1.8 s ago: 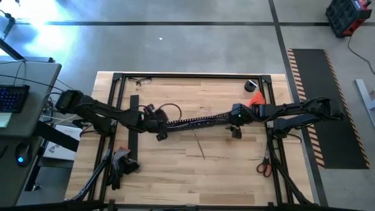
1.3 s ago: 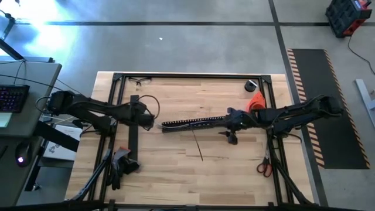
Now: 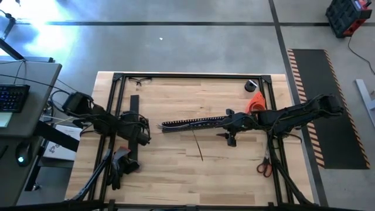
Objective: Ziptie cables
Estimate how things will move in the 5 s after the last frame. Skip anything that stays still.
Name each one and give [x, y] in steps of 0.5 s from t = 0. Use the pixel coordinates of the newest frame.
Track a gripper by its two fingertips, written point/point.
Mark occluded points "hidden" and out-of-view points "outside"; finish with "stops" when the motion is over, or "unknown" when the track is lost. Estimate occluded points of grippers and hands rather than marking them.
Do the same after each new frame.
black slotted cable duct: [200, 123] [200, 123] [200, 123] [200, 123] [200, 123] [200, 123] [200, 123] [204, 123] [209, 123] stops
flat black duct cover: [134, 128] [135, 128] [140, 128] [146, 127] [154, 128] [153, 127] [153, 126] [158, 119] [163, 118] stops
thin cable bundle: [198, 124] [198, 124] [198, 124] [198, 124] [198, 124] [198, 124] [198, 124] [202, 123] [207, 122] stops
black zip tie: [196, 141] [196, 141] [196, 141] [196, 141] [197, 141] [197, 141] [197, 141] [201, 139] [208, 138] stops
robot's left gripper: [128, 119]/[139, 119] [134, 119]/[144, 119] [141, 117]/[150, 118] [146, 116]/[153, 117] [156, 112]/[160, 114] [160, 108]/[162, 110] [154, 113]/[161, 118] [164, 104]/[169, 110] [167, 100]/[171, 108] [149, 122]/[154, 128] [150, 125]/[156, 133]

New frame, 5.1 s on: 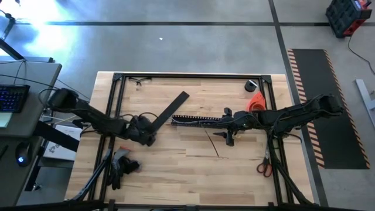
black slotted cable duct: [209, 123] [209, 123] [209, 123] [209, 123] [210, 124] [211, 125] [211, 125] [211, 125] [210, 127] [196, 143] [185, 154]
flat black duct cover: [163, 118] [162, 114] [162, 111] [162, 108] [164, 105] [164, 104] [171, 103] [173, 107] [174, 110] stops
thin cable bundle: [207, 122] [207, 122] [207, 122] [207, 122] [208, 124] [209, 124] [209, 124] [209, 124] [208, 127] [195, 143] [184, 154]
black zip tie: [210, 139] [209, 139] [209, 139] [209, 139] [211, 141] [212, 141] [212, 141] [212, 142] [211, 144] [199, 162] [186, 175]
robot's left gripper: [150, 125]/[156, 133] [150, 126]/[155, 131] [147, 121]/[152, 126] [153, 116]/[158, 121] [165, 114]/[165, 114] [161, 103]/[165, 109] [166, 103]/[169, 108] [171, 107]/[173, 112] [173, 104]/[175, 109] [171, 107]/[173, 113] [168, 119]/[170, 125]
robot's right gripper: [213, 133]/[213, 125] [213, 133]/[213, 125] [213, 134]/[213, 126] [213, 133]/[212, 126] [214, 131]/[213, 123] [213, 132]/[213, 124] [214, 132]/[213, 124] [209, 135]/[209, 128] [209, 131]/[209, 126] [196, 148]/[196, 148] [180, 161]/[179, 158]

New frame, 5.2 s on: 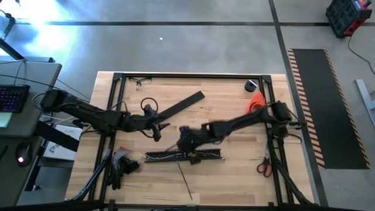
flat black duct cover: [174, 110] [175, 112] [176, 114] [176, 116] [176, 117] [176, 118] [177, 121] stops
robot's right gripper: [180, 156]/[178, 149] [185, 108]/[185, 100] [195, 107]/[194, 100] [204, 116]/[203, 109] [195, 117]/[193, 109] [196, 118]/[194, 111] [194, 123]/[193, 116] [192, 123]/[190, 116] [191, 124]/[189, 114] [193, 125]/[192, 115] [196, 128]/[195, 119]

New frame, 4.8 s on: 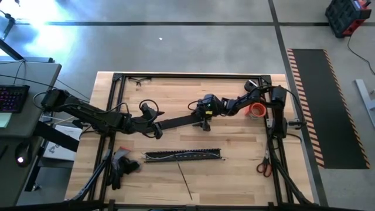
flat black duct cover: [178, 122] [182, 121] [186, 120] [185, 127] [179, 144] [178, 152] stops
robot's left gripper: [165, 113]/[168, 119] [165, 113]/[169, 119] [167, 113]/[170, 120] [162, 111]/[165, 118] [157, 123]/[157, 124] [149, 147]/[149, 147] [149, 152]/[149, 152] [149, 155]/[149, 155] [151, 157]/[151, 157] stops
robot's right gripper: [196, 128]/[194, 118] [196, 126]/[196, 120] [201, 124]/[201, 118] [203, 130]/[203, 123] [201, 147]/[200, 139] [199, 154]/[198, 146] stops

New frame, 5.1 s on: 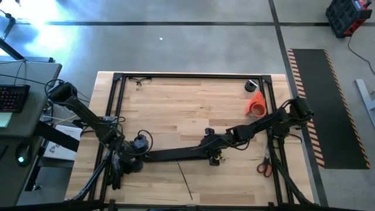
robot's left gripper: [152, 158]/[152, 158] [153, 161]/[153, 161] [153, 158]/[153, 158] [163, 152]/[163, 152] [175, 154]/[175, 154] [181, 151]/[180, 160] [180, 151]/[180, 162] [179, 147]/[179, 159] [179, 150]/[179, 162] [178, 151]/[178, 159] [177, 153]/[177, 164]

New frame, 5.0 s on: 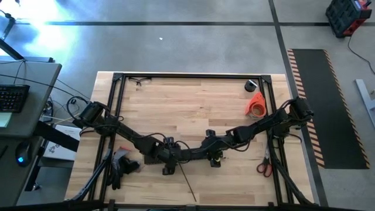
black slotted cable duct: [182, 155] [182, 154] [182, 154] [183, 153] [183, 153] [184, 154] [185, 155] [186, 155] [186, 154] [188, 150] [190, 139]
flat black duct cover: [182, 155] [182, 154] [182, 153] [183, 153] [183, 152] [184, 153] [185, 154] [186, 154] [186, 153] [188, 149] [190, 138]
black zip tie: [186, 178] [186, 176] [187, 175] [187, 174] [188, 173] [190, 174] [192, 174] [193, 172] [194, 171] [197, 166] [198, 155]
robot's left gripper: [177, 153]/[177, 164] [180, 150]/[179, 163] [181, 153]/[181, 156] [180, 154]/[180, 154] [194, 153]/[194, 153] [195, 154]/[195, 154] [195, 154]/[195, 154] [195, 149]/[195, 149] [162, 154]/[162, 154] [159, 162]/[159, 162] [164, 134]/[164, 134]
robot's right gripper: [201, 156]/[201, 148] [202, 155]/[201, 148] [202, 156]/[201, 148] [203, 156]/[202, 148] [202, 155]/[202, 147] [204, 157]/[202, 145] [210, 156]/[209, 144] [214, 150]/[214, 150] [214, 145]/[214, 145] [214, 144]/[214, 144] [219, 133]/[219, 133]

